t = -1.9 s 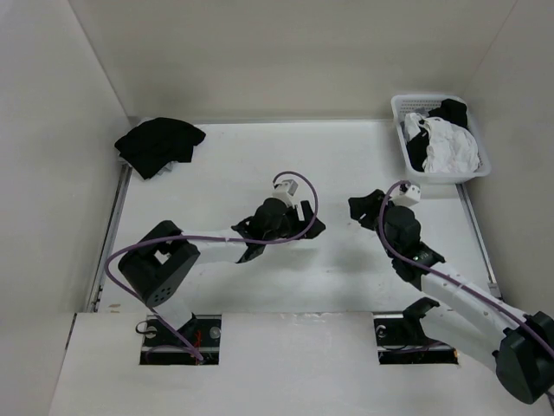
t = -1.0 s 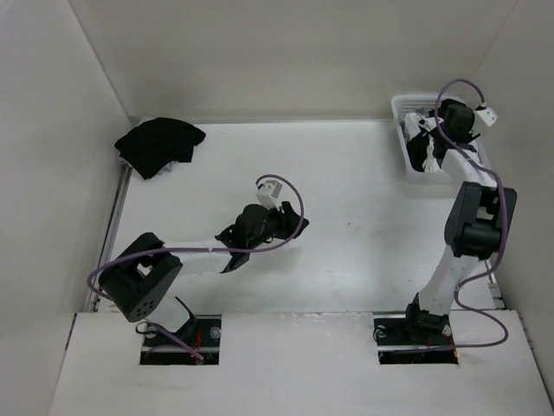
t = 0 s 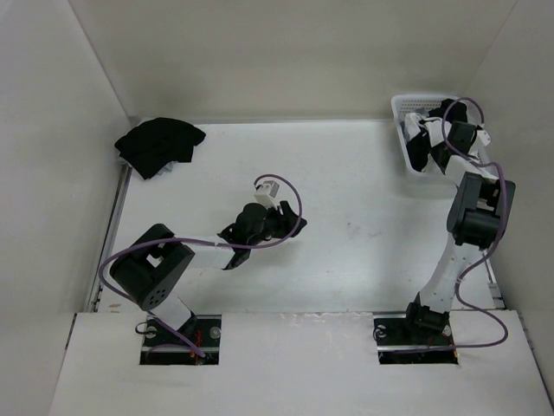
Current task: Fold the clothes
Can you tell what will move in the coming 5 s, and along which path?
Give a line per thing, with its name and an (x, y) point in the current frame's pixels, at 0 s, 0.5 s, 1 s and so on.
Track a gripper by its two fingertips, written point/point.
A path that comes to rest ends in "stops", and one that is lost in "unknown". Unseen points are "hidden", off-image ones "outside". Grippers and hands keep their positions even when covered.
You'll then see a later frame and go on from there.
white tank top: (448, 144) (441, 135) (364, 141) (270, 235) (270, 235) (270, 235) (273, 234) (280, 232) (286, 182) (290, 137) (296, 217)
robot's left gripper: (294, 220)/(306, 221) (294, 220)/(306, 221) (265, 200)/(275, 198) (214, 210)/(225, 202) (250, 227)/(261, 224) (265, 242)/(276, 242) (265, 244)/(276, 244) (268, 247)/(274, 246) (261, 216)/(263, 216) (230, 97)/(232, 96) (221, 212)/(232, 211)
robot's right gripper: (438, 153)/(438, 153) (464, 108)/(464, 108) (391, 89)/(391, 89) (314, 217)/(325, 221) (303, 245)/(315, 246) (296, 256)/(306, 256) (303, 252)/(304, 252) (307, 244)/(307, 244) (320, 218)/(320, 218) (348, 97)/(348, 97) (329, 231)/(330, 231)

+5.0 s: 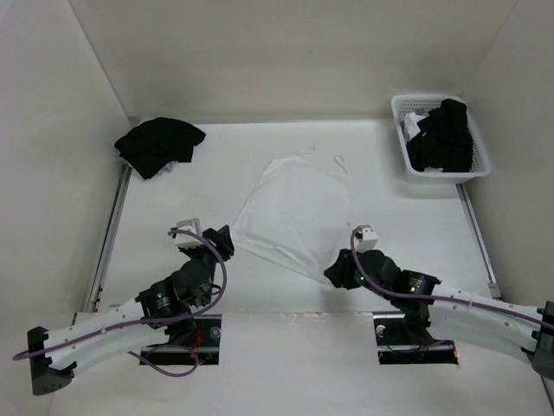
white tank top: (296, 217) (296, 219) (296, 220) (296, 220) (293, 218) (292, 215) (292, 215) (291, 213) (289, 207) (282, 203) (283, 143)
robot's left gripper: (212, 227)/(226, 225) (220, 231)/(232, 227) (225, 241)/(232, 238) (221, 239)/(231, 234) (227, 236)/(230, 235) (229, 247)/(231, 246) (229, 246)/(231, 245) (229, 245)/(231, 244) (225, 207)/(227, 206) (192, 150)/(193, 149) (202, 119)/(204, 117)
robot's right gripper: (324, 271)/(333, 270) (336, 261)/(339, 262) (336, 254)/(344, 256) (337, 252)/(347, 255) (338, 242)/(339, 242) (335, 200)/(345, 205) (339, 258)/(347, 261) (341, 261)/(341, 261) (350, 227)/(350, 227) (377, 164)/(377, 164) (354, 115)/(354, 115)

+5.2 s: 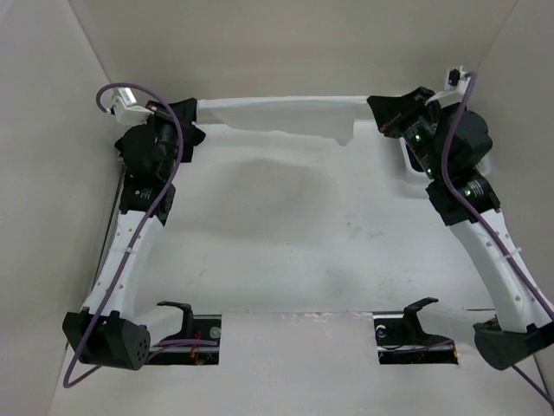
white tank top: (284, 116) (282, 189) (276, 233) (277, 221) (278, 208) (278, 208) (278, 208) (278, 208) (278, 208) (278, 209) (275, 228)
robot's left gripper: (192, 101)/(194, 99) (214, 219)/(216, 217) (210, 238)/(211, 236) (214, 185)/(216, 183) (216, 185)/(222, 179) (214, 230)/(221, 223) (219, 227)/(222, 224) (219, 227)/(221, 225) (219, 227)/(221, 225) (220, 226)/(221, 225) (206, 208)/(208, 207)
robot's right gripper: (371, 95)/(371, 95) (343, 230)/(343, 230) (332, 266)/(332, 266) (341, 193)/(341, 193) (335, 183)/(341, 187) (330, 230)/(337, 233) (327, 232)/(333, 235) (327, 234)/(328, 235) (326, 235)/(330, 238) (326, 239)/(326, 239) (340, 232)/(340, 232)

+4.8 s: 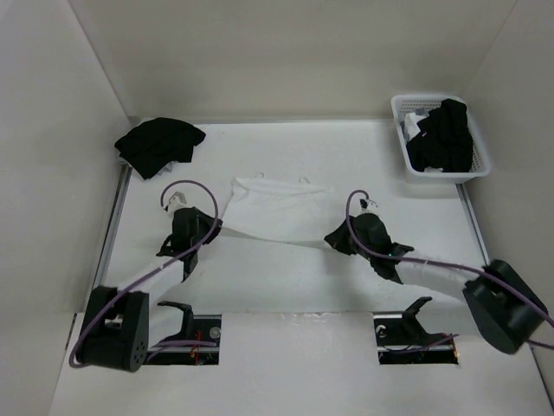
white tank top: (279, 211) (270, 250) (277, 247) (280, 236) (280, 220) (282, 220) (285, 224) (287, 227) (286, 229) stops
robot's left gripper: (219, 221)/(221, 220) (194, 214)/(196, 213) (208, 228)/(210, 227) (226, 190)/(227, 189) (223, 198)/(224, 197) (224, 235)/(226, 234) (232, 232)/(236, 229) (247, 224)/(251, 221) (234, 221)/(238, 219) (238, 214)/(242, 212) (241, 212)/(246, 210)
robot's right gripper: (325, 237)/(325, 237) (346, 245)/(346, 245) (344, 235)/(344, 235) (336, 190)/(336, 190) (340, 201)/(340, 201) (346, 227)/(346, 227) (342, 222)/(346, 224) (336, 213)/(336, 213) (332, 215)/(338, 219) (331, 227)/(339, 233) (341, 235)/(341, 235)

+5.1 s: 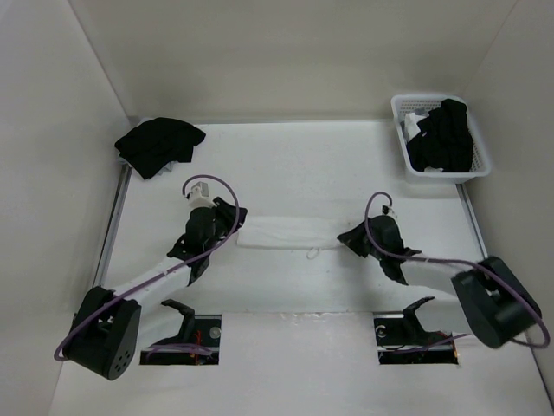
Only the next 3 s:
robot's left gripper: (240, 212)/(245, 209) (249, 216)/(254, 213) (242, 215)/(247, 212) (262, 217)/(267, 215) (279, 231)/(284, 229) (258, 234)/(266, 231) (234, 219)/(249, 214)
robot's right gripper: (339, 236)/(339, 236) (334, 219)/(334, 219) (278, 229)/(280, 228) (290, 221)/(292, 221) (305, 226)/(305, 226) (309, 220)/(310, 220) (328, 195)/(340, 199)

